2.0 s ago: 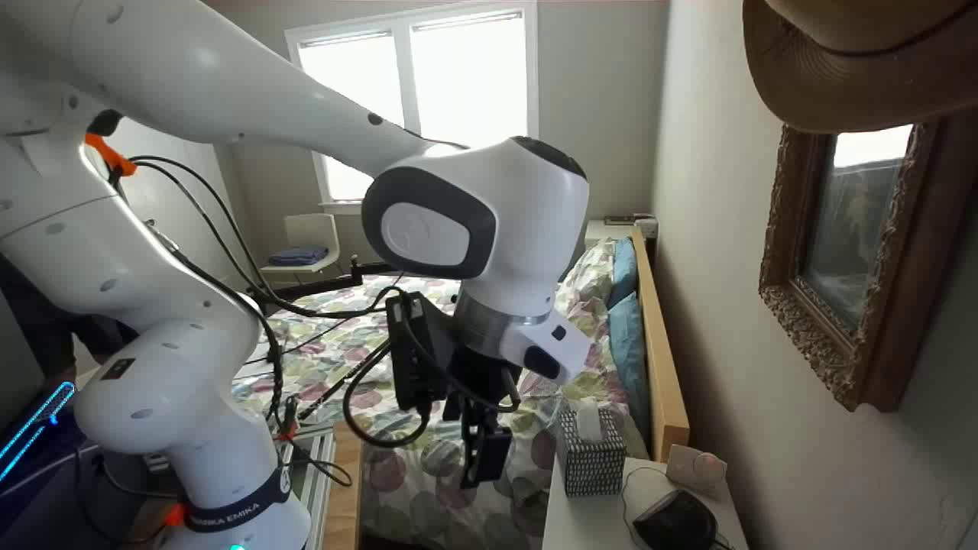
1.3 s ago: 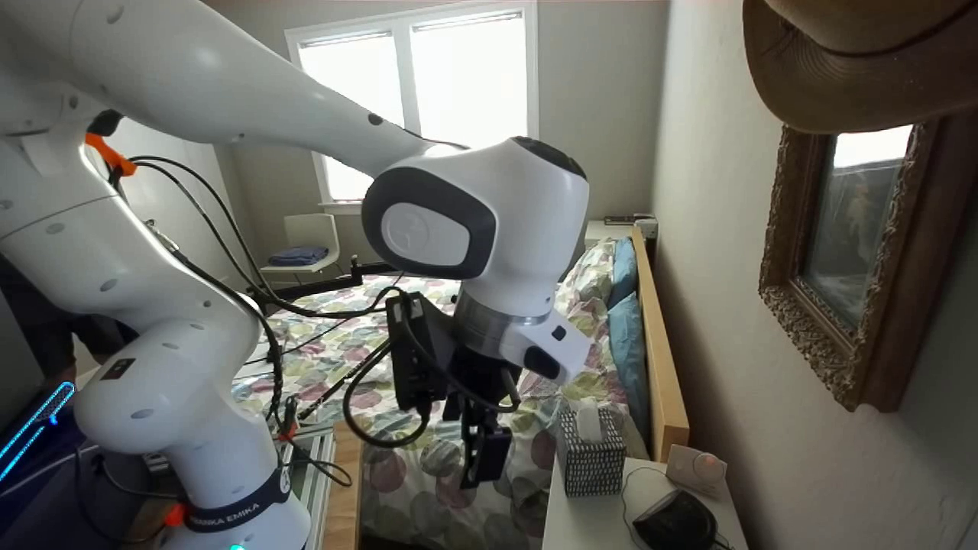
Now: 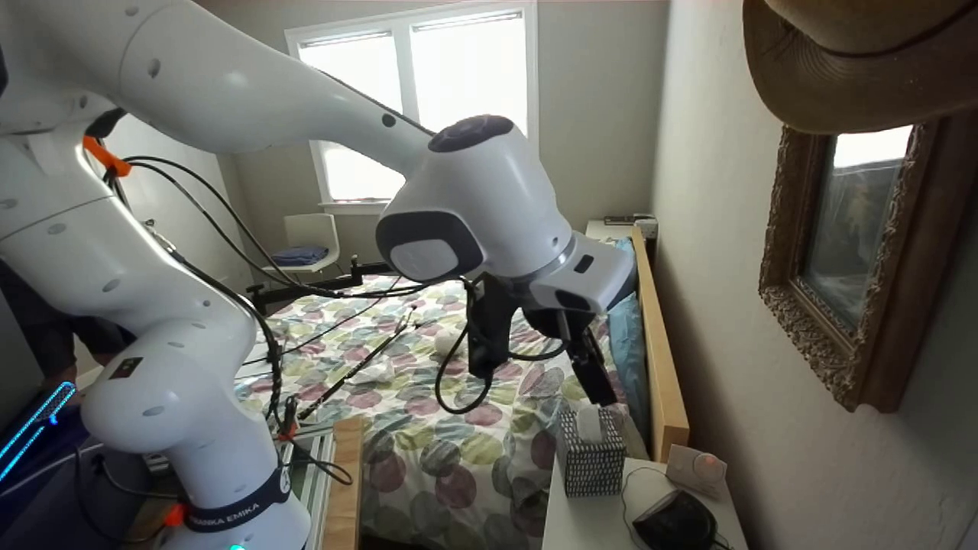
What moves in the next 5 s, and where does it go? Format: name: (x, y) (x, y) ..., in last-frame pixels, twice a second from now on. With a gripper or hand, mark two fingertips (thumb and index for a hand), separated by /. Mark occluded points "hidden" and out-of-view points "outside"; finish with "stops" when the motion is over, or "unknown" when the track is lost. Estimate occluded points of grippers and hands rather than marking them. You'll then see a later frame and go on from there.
hand on the left: outside outside (8, 218)/(18, 229) (8, 214)/(15, 226) (6, 212)/(12, 223) (4, 210)/(9, 220) (5, 198)/(8, 212) stops
gripper: (608, 403)/(590, 351) (660, 363)/(638, 318) (721, 341)/(693, 300) (807, 385)/(770, 335) (815, 356)/(776, 311) (814, 353)/(777, 308) (808, 362)/(773, 316) (812, 364)/(777, 317) (841, 350)/(802, 304) (870, 349)/(830, 302) (887, 350)/(856, 313)

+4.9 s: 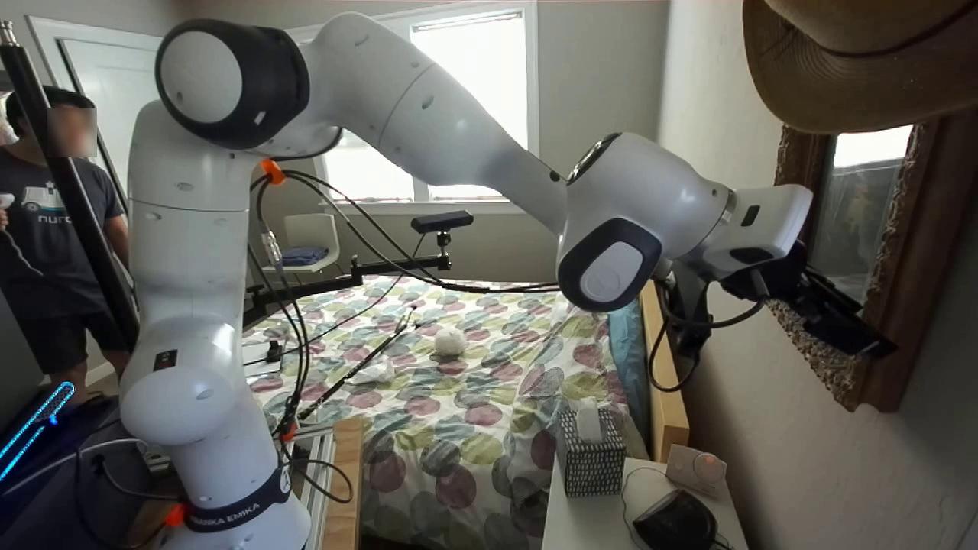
gripper: (887, 349)/(854, 312) (890, 351)/(860, 315) (890, 348)/(870, 322) (891, 347)/(873, 322) (895, 348)/(878, 323) (897, 348)/(880, 323) (910, 377)/(879, 322) (889, 370)/(857, 310) (867, 410)/(829, 343) (891, 346)/(842, 285) (883, 325)/(835, 266)

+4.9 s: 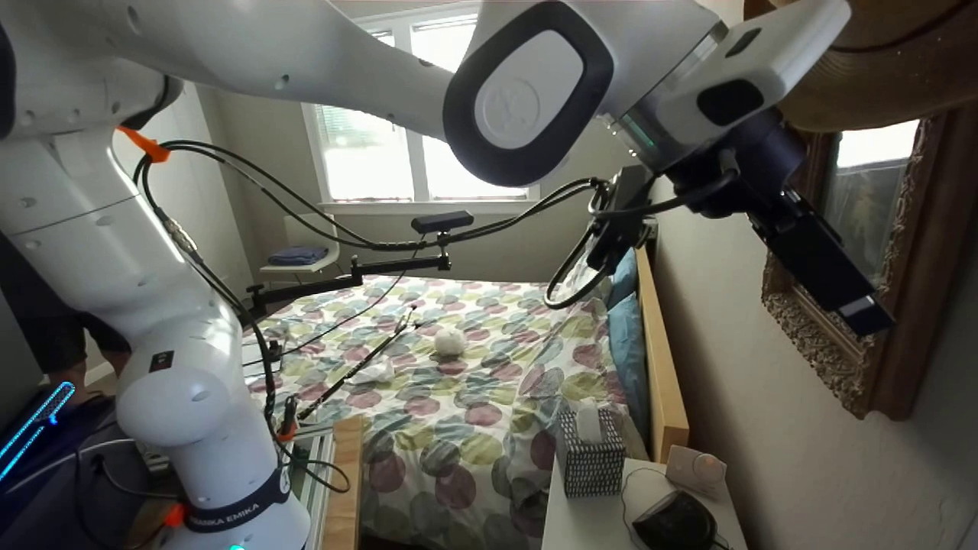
gripper: (882, 324)/(834, 266) (899, 302)/(842, 242) (752, 211)/(711, 174) (673, 153)/(639, 127) (689, 136)/(647, 121) (712, 28)/(654, 47) outside outside outside outside outside

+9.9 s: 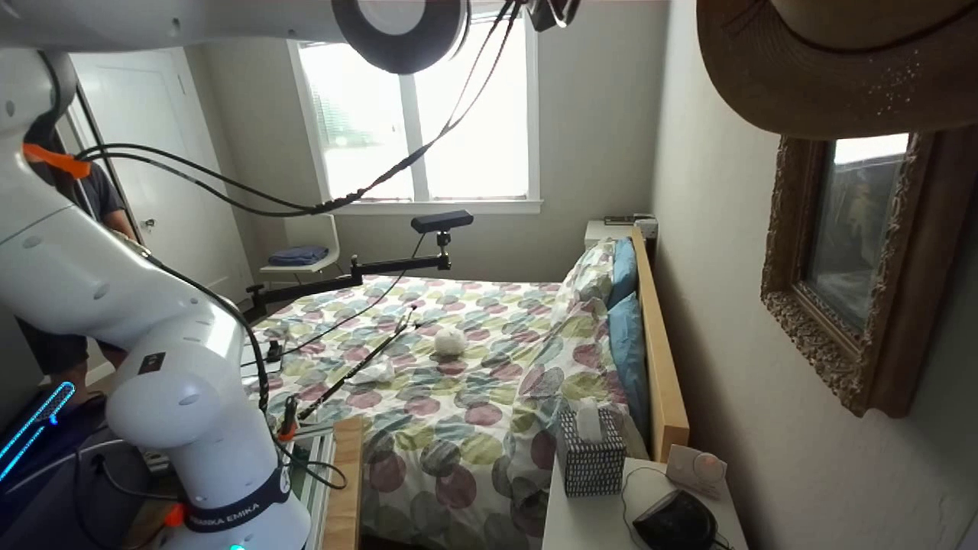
brown straw hat: (845, 60) (830, 145) (788, 260) (689, 412) (639, 463) (649, 490) (668, 519) (663, 531) (642, 525) (629, 515) (624, 520)
hand on the left: outside outside outside outside (16, 272)/(13, 287) (35, 291)/(31, 306) (40, 299)/(37, 314) (42, 294)/(41, 308) (50, 288)/(50, 302) (65, 299)/(63, 311) (60, 293)/(57, 306)
gripper: outside outside (738, 151)/(733, 152) (673, 322)/(669, 320) (654, 402)/(651, 399) (670, 451)/(668, 448) (700, 502)/(697, 499) outside/(697, 548) (669, 526)/(666, 523) (652, 507)/(649, 504) (653, 522)/(646, 513)

